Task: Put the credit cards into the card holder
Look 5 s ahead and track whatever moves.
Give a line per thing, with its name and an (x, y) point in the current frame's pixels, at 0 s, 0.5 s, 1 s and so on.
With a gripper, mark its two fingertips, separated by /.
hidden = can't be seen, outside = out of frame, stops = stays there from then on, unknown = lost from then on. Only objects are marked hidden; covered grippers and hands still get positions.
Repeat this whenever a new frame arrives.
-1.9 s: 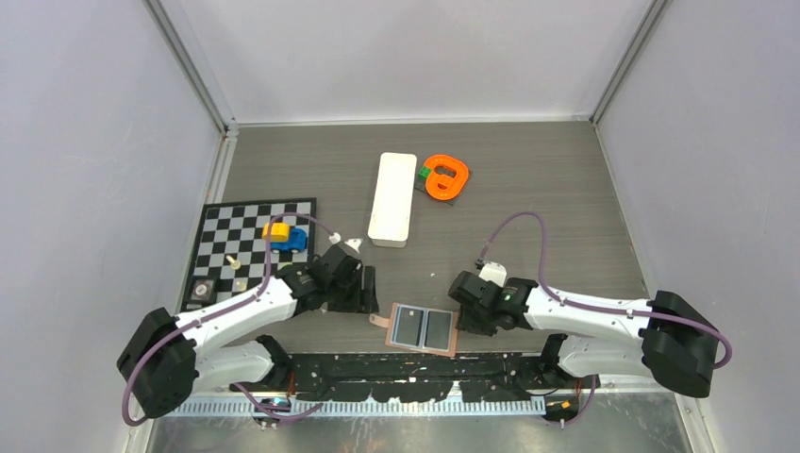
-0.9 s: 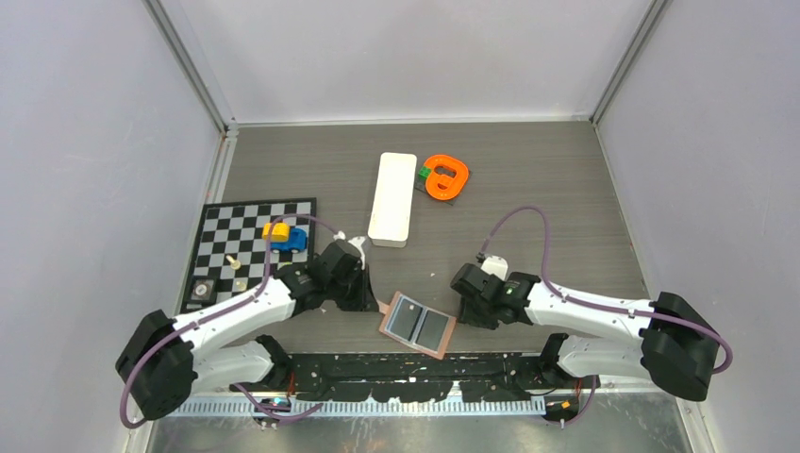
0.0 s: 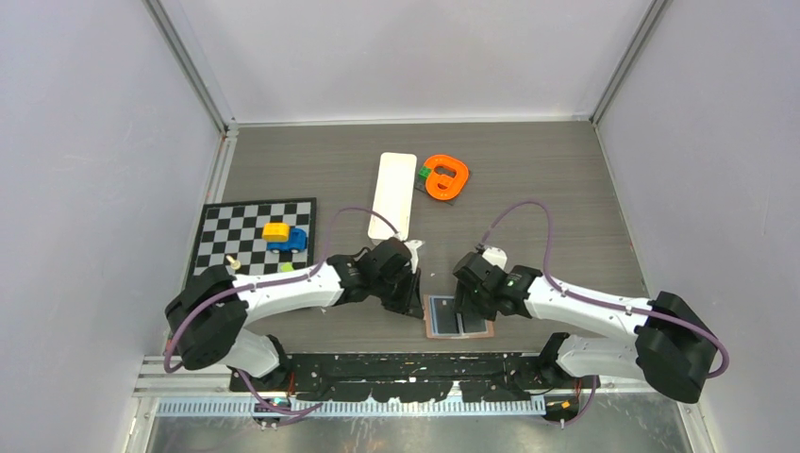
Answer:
brown leather card holder: (459, 317) (420, 296) (409, 294) (412, 295) (412, 294) (412, 293) (412, 293) (412, 293) (420, 291) stops
robot's left gripper: (421, 313)/(422, 314) (396, 283)/(397, 283) (396, 291)/(398, 291) (421, 285)/(423, 285) (437, 293)/(444, 294) (418, 240)/(444, 251) (373, 289)/(392, 290) (388, 290)/(404, 290) (401, 288)/(416, 289) (397, 291)/(414, 289) (416, 289)/(420, 287)
robot's right gripper: (453, 308)/(471, 313) (459, 302)/(486, 309) (448, 305)/(467, 311) (437, 300)/(450, 305) (450, 301)/(467, 308) (447, 297)/(469, 305) (424, 298)/(446, 304) (416, 297)/(439, 303) (424, 301)/(441, 306) (439, 303)/(439, 303) (439, 303)/(439, 303)

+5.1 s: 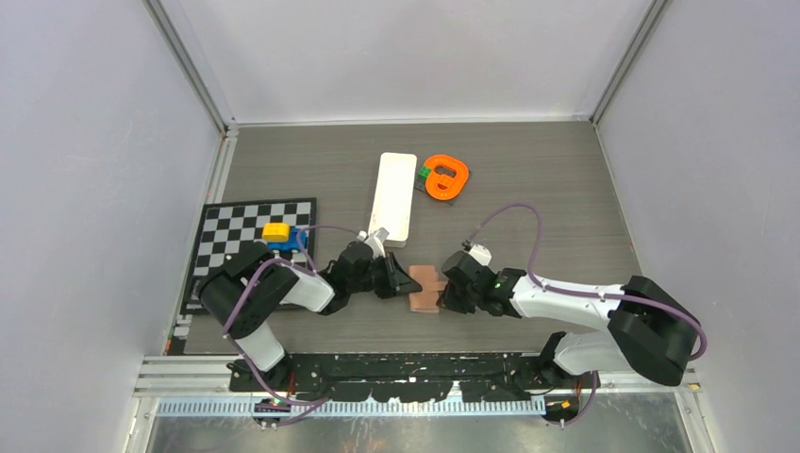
brown leather card holder: (425, 289) (418, 294) (417, 320) (443, 293) hidden hidden (425, 298) stops
robot's left gripper: (418, 288)/(420, 287) (413, 285)/(414, 286) (414, 319)/(415, 320) (374, 278)/(398, 291) (352, 284)/(380, 285) (350, 288)/(377, 289) (374, 296)/(399, 302) (393, 286)/(419, 295) (407, 286)/(427, 296) (411, 289)/(424, 295) (408, 302)/(420, 306)
robot's right gripper: (440, 303)/(440, 303) (435, 276)/(462, 275) (415, 310)/(431, 300) (446, 282)/(447, 281) (429, 280)/(434, 274) (407, 320)/(427, 299) (450, 314)/(467, 316) (448, 317)/(461, 322) (450, 318)/(458, 322) (451, 318)/(451, 319) (447, 311)/(447, 311)

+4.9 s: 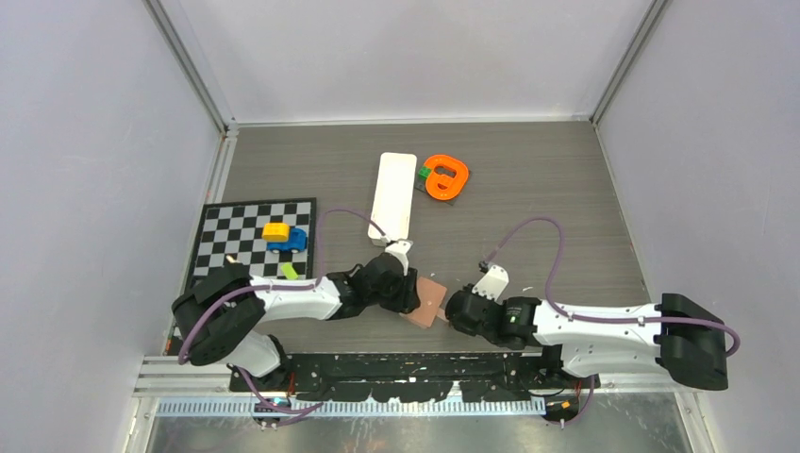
robot's right gripper: (451, 314)/(451, 314) (439, 304)/(439, 304) (434, 302)/(434, 302) (431, 300)/(431, 300) (428, 298)/(428, 298) (422, 293)/(422, 293) (423, 298)/(423, 298) (430, 304)/(444, 305) (442, 304)/(454, 303) (448, 304)/(452, 304) (457, 305)/(461, 305)

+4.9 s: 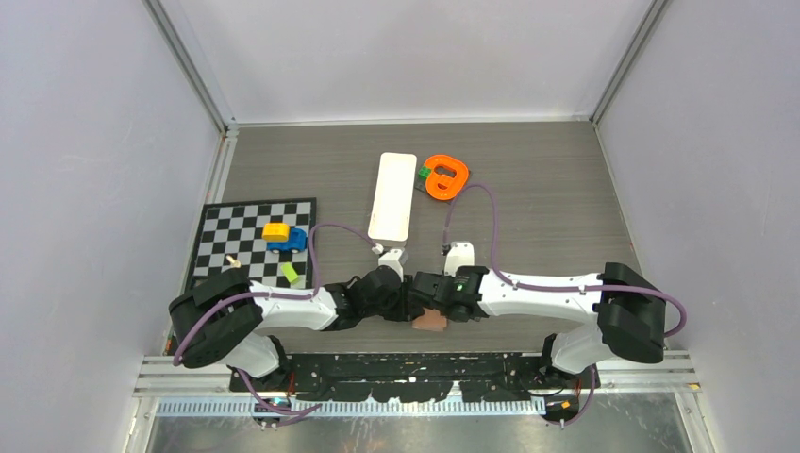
robot's right gripper: (455, 304)/(459, 304) (458, 305)/(463, 305) (460, 303)/(460, 303) (450, 303)/(450, 303) (438, 307)/(438, 307) (441, 305)/(441, 305) (439, 305)/(439, 305) stops

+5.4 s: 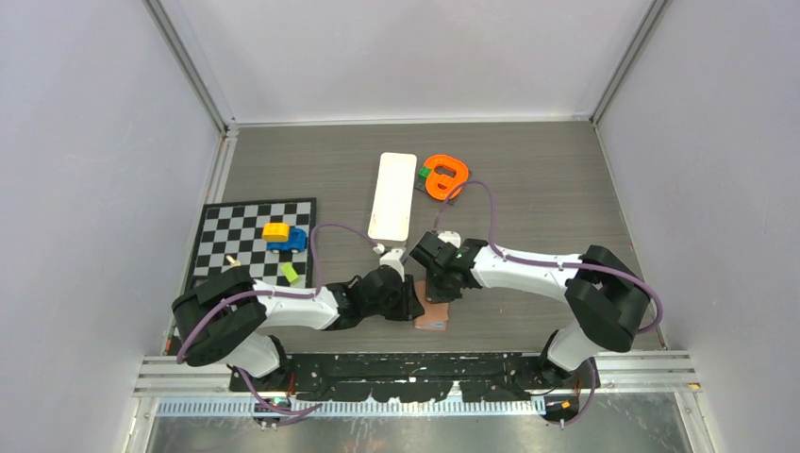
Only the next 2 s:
robot's left gripper: (416, 310)/(424, 310) (416, 310)/(423, 310) (415, 309)/(424, 310) (384, 293)/(407, 295) (318, 252)/(351, 244)
robot's right gripper: (434, 303)/(434, 303) (434, 304)/(434, 304) (429, 306)/(429, 306) (420, 285)/(434, 285) (495, 238)/(521, 249)

